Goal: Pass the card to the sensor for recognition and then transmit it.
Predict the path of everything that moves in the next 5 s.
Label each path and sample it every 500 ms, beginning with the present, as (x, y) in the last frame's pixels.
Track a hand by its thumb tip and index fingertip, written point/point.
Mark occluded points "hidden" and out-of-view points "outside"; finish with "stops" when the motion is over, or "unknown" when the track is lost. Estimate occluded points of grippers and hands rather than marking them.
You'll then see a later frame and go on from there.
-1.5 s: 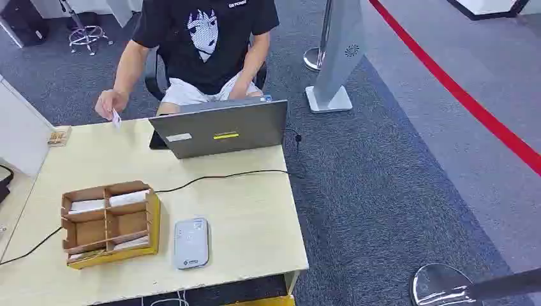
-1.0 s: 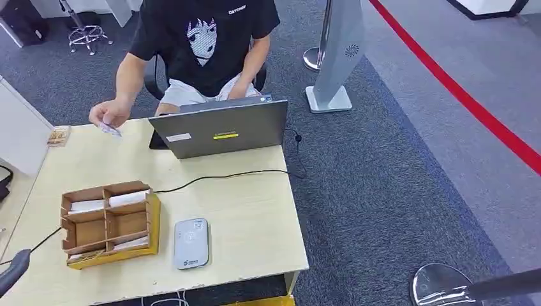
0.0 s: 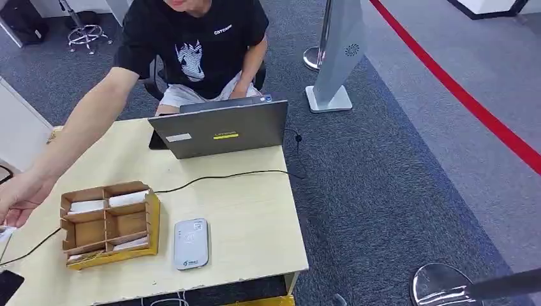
white ID card: (3, 234) (12, 237) (22, 241) (30, 242) (33, 233) (35, 225) (79, 221) (133, 218) (149, 226) (164, 233) (175, 236)
yellow card: (58, 135) (58, 135) (58, 135) (58, 135) (58, 135) (58, 135) (57, 136) (56, 136) (77, 210) (89, 254) (86, 256)
human hand on the left: (0, 224)/(0, 232) (8, 227)/(10, 234) (17, 230)/(20, 236) (29, 224)/(32, 228) (53, 181)/(52, 183) (77, 138)/(71, 137) (71, 134)/(63, 133) (58, 140)/(47, 139) (92, 204)/(83, 210) (110, 221)/(100, 239) (108, 180)/(90, 211)
left robot hand: outside outside outside (31, 250)/(36, 189) (36, 240)/(39, 202) (40, 230)/(42, 215) (82, 226)/(84, 215) (133, 223)/(134, 213) (152, 231)/(153, 220) (169, 238)/(171, 226) (180, 241)/(182, 230)
right robot hand: (336, 296)/(347, 305) (368, 282)/(379, 284) (399, 267)/(411, 263) (424, 257)/(438, 246) (425, 260)/(441, 249) (425, 263)/(444, 251) (412, 266)/(433, 253) (396, 268)/(418, 254) (392, 270)/(413, 256) (387, 273)/(407, 258) (383, 276)/(403, 261)

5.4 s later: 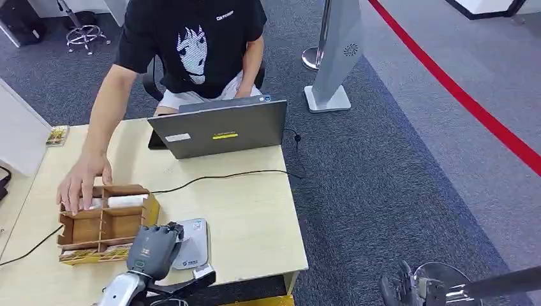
white ID card: (174, 235) (90, 196) (58, 198) (25, 199) (76, 155) (104, 133) stops
human hand on the left: (108, 185)/(87, 209) (90, 150)/(82, 163) (60, 165)/(51, 174) (30, 181)/(21, 185) (76, 141)/(66, 143) (179, 105)/(174, 111) (231, 98)/(230, 105) (240, 95)/(242, 104) (246, 93)/(249, 102) (235, 97)/(237, 105) (219, 101)/(220, 110)
left robot hand: (178, 239)/(181, 229) (90, 204)/(92, 192) (51, 216)/(50, 197) (11, 228)/(8, 202) (7, 229)/(0, 209) (72, 249)/(76, 210) (148, 268)/(165, 216) (150, 276)/(157, 219) (105, 282)/(100, 228) (86, 283)/(79, 230) (75, 284)/(70, 230)
right robot hand: (385, 276)/(403, 261) (385, 283)/(406, 268) (382, 284)/(403, 269) (379, 285)/(401, 269) (381, 285)/(402, 271) (391, 294)/(410, 281) (398, 296)/(417, 286) (404, 293)/(423, 284) (402, 299)/(421, 288) (398, 297)/(418, 286) (394, 293)/(415, 281)

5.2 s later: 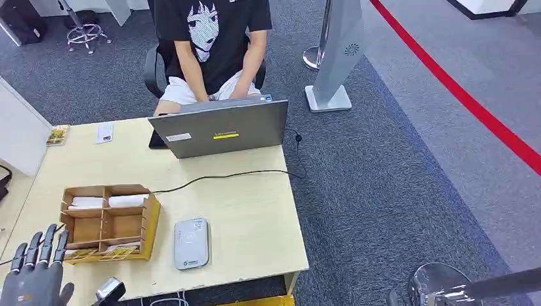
yellow card: (81, 252) (81, 252) (81, 252) (81, 252) hidden hidden (81, 252) (81, 252) (81, 252) (93, 240) (49, 167)
human hand on the left: (213, 103)/(213, 112) (213, 103)/(213, 112) (213, 103)/(213, 112) (213, 103)/(213, 112) (213, 103)/(213, 112) (213, 103)/(213, 112) (213, 103)/(213, 112) (213, 103)/(213, 112) (213, 103)/(213, 112) (213, 103)/(213, 112) (141, 80)/(136, 85)
left robot hand: (71, 284)/(66, 230) (83, 280)/(79, 227) (96, 277)/(91, 223) (106, 274)/(101, 221) (112, 271)/(107, 218) (108, 269)/(103, 217) (119, 270)/(117, 217) (120, 269)/(116, 217) (117, 259)/(113, 245) (100, 243)/(99, 234) (39, 173)/(41, 164)

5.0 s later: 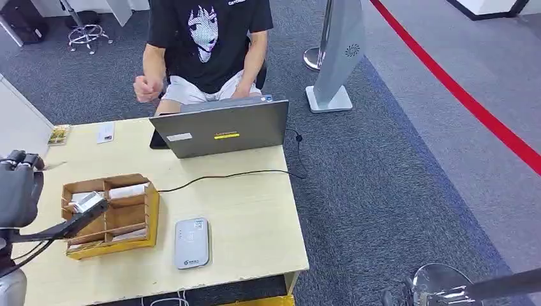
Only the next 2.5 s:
yellow card: (49, 167) (23, 153) (26, 148) (36, 143) (49, 139) (57, 136)
human hand on the left: (141, 80)/(136, 85) (16, 145)/(24, 171) (20, 141)/(27, 147) (36, 136)/(37, 139) (54, 131)/(49, 135) (65, 128)/(56, 133)
left robot hand: (39, 173)/(41, 164) (12, 160)/(13, 149) (13, 156)/(14, 145) outside outside outside
right robot hand: (389, 294)/(409, 280) (385, 287)/(405, 273) (386, 287)/(406, 274) (391, 292)/(408, 279) (398, 297)/(411, 285) (402, 300)/(413, 288)

